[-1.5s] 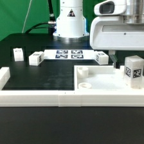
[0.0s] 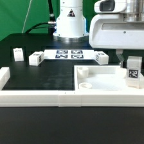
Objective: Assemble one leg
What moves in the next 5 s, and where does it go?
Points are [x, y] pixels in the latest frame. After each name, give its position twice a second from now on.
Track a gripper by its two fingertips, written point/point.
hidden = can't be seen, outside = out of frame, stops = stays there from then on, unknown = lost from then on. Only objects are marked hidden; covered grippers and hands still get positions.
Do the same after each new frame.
robot gripper: [125, 68]/[143, 70] [123, 66]/[142, 72] [122, 64]/[141, 74] [119, 63]/[142, 75] [120, 66]/[143, 76] [120, 67]/[143, 73] [122, 68]/[143, 69] [125, 68]/[143, 69] [125, 67]/[141, 71] [127, 66]/[137, 71] [130, 65]/[133, 72]

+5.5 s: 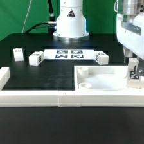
robot gripper: [128, 63]/[140, 75] [124, 65]/[143, 74] [121, 68]/[143, 71] [119, 69]/[143, 69] [127, 69]/[143, 69] [125, 68]/[140, 71] [125, 67]/[137, 73] [129, 66]/[133, 73] [133, 65]/[132, 74] [127, 64]/[137, 75] [122, 66]/[143, 74]

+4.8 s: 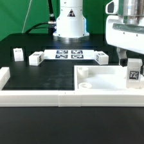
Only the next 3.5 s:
robot gripper: [124, 66]/[143, 75] [120, 67]/[143, 73] [120, 69]/[143, 71] [123, 69]/[143, 70] [122, 68]/[139, 72] [125, 66]/[137, 72] [133, 65]/[132, 72] [135, 66]/[130, 72]

